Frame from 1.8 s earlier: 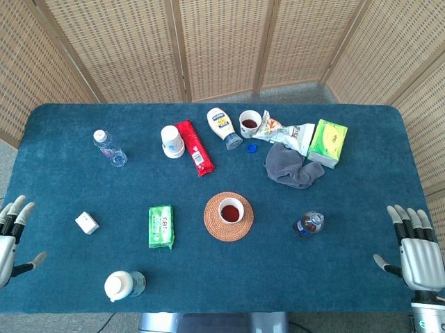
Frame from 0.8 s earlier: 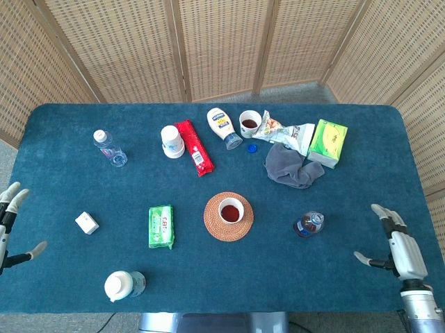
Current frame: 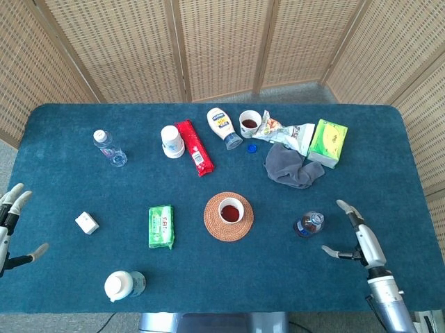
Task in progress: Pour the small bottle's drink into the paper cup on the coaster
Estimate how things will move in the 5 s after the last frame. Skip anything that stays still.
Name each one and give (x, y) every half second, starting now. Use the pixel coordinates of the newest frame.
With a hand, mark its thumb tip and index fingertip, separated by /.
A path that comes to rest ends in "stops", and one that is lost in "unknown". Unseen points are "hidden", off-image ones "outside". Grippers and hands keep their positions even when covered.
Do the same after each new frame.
small bottle of dark drink: (309, 224) (309, 224) (309, 224) (309, 224) (309, 224) (309, 224) (309, 224) (307, 224) (303, 224) (288, 222) (269, 219)
right robot hand: (323, 247)/(338, 201) (308, 243)/(321, 198) (300, 241)/(314, 197) (300, 235)/(315, 192) (298, 234)/(311, 193) (294, 233)/(301, 201) (296, 228)/(298, 205) (295, 227)/(296, 209) (291, 226)/(290, 212) (276, 224)/(273, 210) (258, 224)/(254, 209)

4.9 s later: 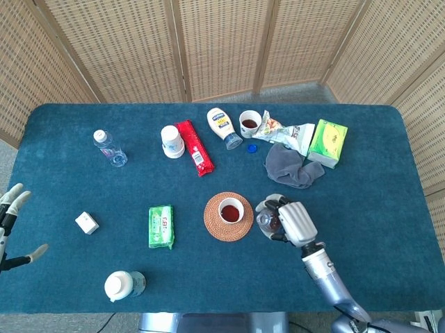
small bottle of dark drink: (271, 220) (266, 215) (266, 210) (265, 207) (264, 204) (264, 201) (262, 201) (263, 198) stops
right robot hand: (260, 225)/(257, 210) (256, 220)/(251, 205) (258, 215)/(252, 199) (257, 213)/(251, 197) (254, 210)/(248, 195) (253, 207)/(246, 194) (251, 207)/(243, 196) (252, 205)/(243, 194) (253, 204)/(243, 193) (254, 203)/(243, 192) (255, 205)/(246, 192)

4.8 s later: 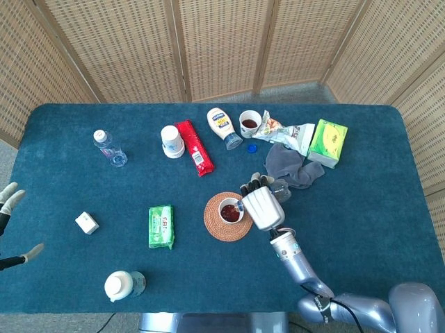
small bottle of dark drink: (266, 196) (268, 200) (279, 196) (311, 196) (342, 198) (350, 203) (350, 204) (356, 205) (354, 206) stops
left robot hand: (43, 244)/(24, 191) (43, 245)/(25, 191) (43, 244)/(24, 191) (47, 248)/(32, 194) (53, 252)/(40, 198) (55, 252)/(44, 198) (55, 251)/(45, 198) (58, 252)/(49, 198) stops
right robot hand: (255, 203)/(245, 191) (258, 206)/(250, 190) (270, 205)/(264, 182) (300, 198)/(300, 179) (329, 194)/(334, 180) (337, 200)/(344, 187) (339, 201)/(345, 189) (343, 201)/(350, 189) (341, 203)/(350, 185) (341, 203)/(358, 178) (339, 204)/(361, 176)

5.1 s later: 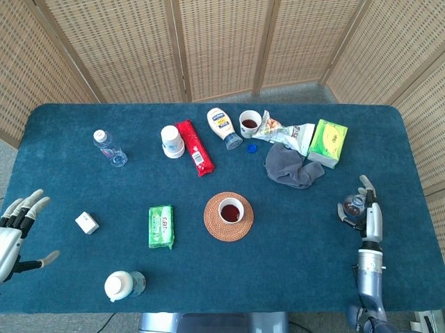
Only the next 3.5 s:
left robot hand: (58, 252)/(49, 198) (58, 252)/(50, 198) (58, 252)/(48, 198) (57, 253)/(47, 199) (57, 253)/(47, 199) (58, 254)/(49, 200) (55, 254)/(44, 201) (46, 252)/(31, 201)
right robot hand: (339, 204)/(362, 176) (333, 209)/(362, 176) (334, 211)/(364, 176) (342, 214)/(373, 177) (350, 217)/(382, 177) (354, 226)/(382, 181) (357, 236)/(376, 190) (364, 238)/(379, 192)

